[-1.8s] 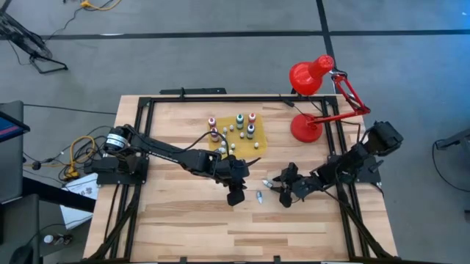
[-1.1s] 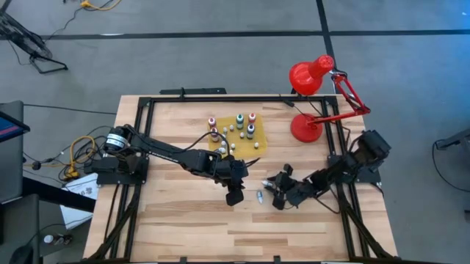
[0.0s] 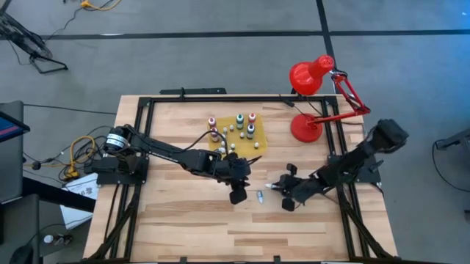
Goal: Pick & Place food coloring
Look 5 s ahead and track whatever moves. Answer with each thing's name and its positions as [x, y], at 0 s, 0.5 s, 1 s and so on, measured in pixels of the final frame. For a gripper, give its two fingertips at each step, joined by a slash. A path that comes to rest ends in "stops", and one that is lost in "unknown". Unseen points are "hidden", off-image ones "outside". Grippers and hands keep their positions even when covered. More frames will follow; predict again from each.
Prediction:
small green food coloring bottle: [271, 186] [277, 179] [281, 175] [277, 172] [277, 170] [276, 168] [275, 164] [275, 166] [275, 168] hidden hidden
robot's left gripper: [249, 180]/[250, 184] [268, 163]/[268, 169] [272, 163]/[272, 169] [273, 163]/[273, 176] [274, 159]/[275, 173] [274, 159]/[275, 173] [274, 160]/[275, 171] [275, 165]/[275, 168] [272, 163]/[272, 166] [238, 135]/[240, 137] [232, 137]/[234, 139]
robot's right gripper: [272, 188]/[272, 186] [279, 183]/[279, 181] [281, 179]/[280, 177] [278, 174]/[277, 171] [277, 173]/[277, 170] [277, 171]/[277, 169] [275, 166]/[275, 164] [275, 167]/[275, 164] [284, 171]/[284, 159] [294, 174]/[295, 163] [295, 174]/[296, 164]

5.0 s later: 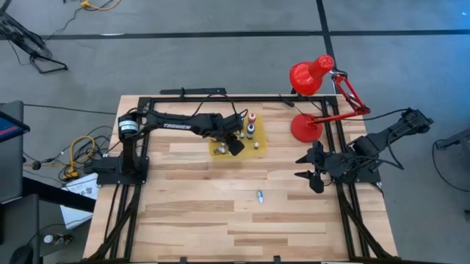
robot's left gripper: [233, 137]/[235, 139] [233, 136]/[234, 138] [233, 135]/[234, 137] [234, 132]/[235, 134] [232, 135]/[233, 137] [231, 134]/[233, 137] [230, 133]/[233, 138] [234, 138]/[237, 144] [223, 174]/[226, 181] [211, 186]/[214, 195] [208, 186]/[211, 194]
robot's right gripper: [295, 174]/[296, 163] [295, 174]/[296, 163] [295, 174]/[296, 163] [295, 174]/[296, 163] [292, 175]/[293, 164] [291, 175]/[293, 164] [291, 175]/[293, 164] [292, 176]/[292, 165] [280, 180]/[277, 170] [269, 187]/[264, 181] [263, 195]/[258, 192]

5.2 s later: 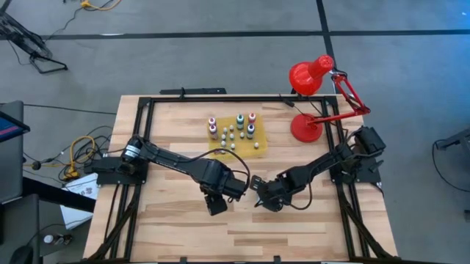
small blue food coloring bottle: hidden hidden hidden hidden [285, 187] [284, 180] [283, 176] [282, 177] [282, 177] hidden hidden
robot's left gripper: [208, 186]/[211, 195] [208, 186]/[211, 195] [209, 184]/[212, 192] [210, 179]/[213, 188] [256, 171]/[257, 180] [280, 170]/[280, 182] [281, 168]/[282, 183] [281, 172]/[281, 183] [281, 176]/[281, 179] [278, 172]/[278, 175] [247, 139]/[248, 142]
robot's right gripper: [263, 195]/[257, 193] [267, 200]/[262, 197] [265, 201]/[262, 198] [273, 196]/[272, 195] [288, 189]/[287, 186] [290, 182]/[289, 180] [284, 178]/[284, 175] [284, 178]/[284, 175] [284, 179]/[283, 175] [290, 179]/[288, 168] [304, 186]/[300, 174]

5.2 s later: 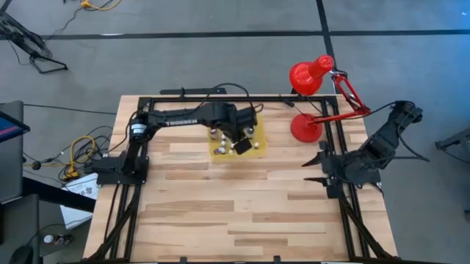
robot's left gripper: [239, 134]/[240, 136] [238, 139]/[239, 141] [240, 140]/[241, 142] [239, 145]/[240, 147] [239, 143]/[241, 146] [239, 143]/[243, 148] [234, 134]/[238, 140] [230, 133]/[233, 141] [224, 127]/[229, 135] [208, 110]/[213, 120] [201, 126]/[204, 134]
robot's right gripper: [304, 180]/[302, 169] [299, 177]/[299, 167] [300, 189]/[298, 179] [300, 188]/[297, 179] [300, 189]/[297, 179] [300, 189]/[297, 179] [300, 189]/[297, 179] [299, 177]/[297, 168] [299, 135]/[302, 129] [308, 116]/[313, 113] [308, 115]/[314, 112]

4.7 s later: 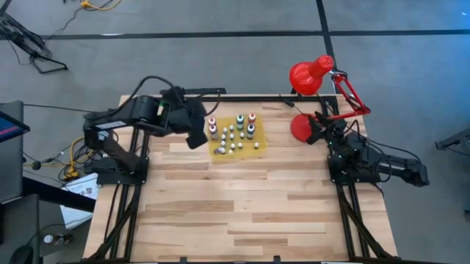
robot's left gripper: [198, 108]/[202, 117] [215, 148]/[216, 156] [196, 146]/[197, 153] [187, 145]/[188, 152] [185, 146]/[187, 153] [182, 145]/[184, 153] [181, 146]/[182, 153] [181, 148]/[182, 155] stops

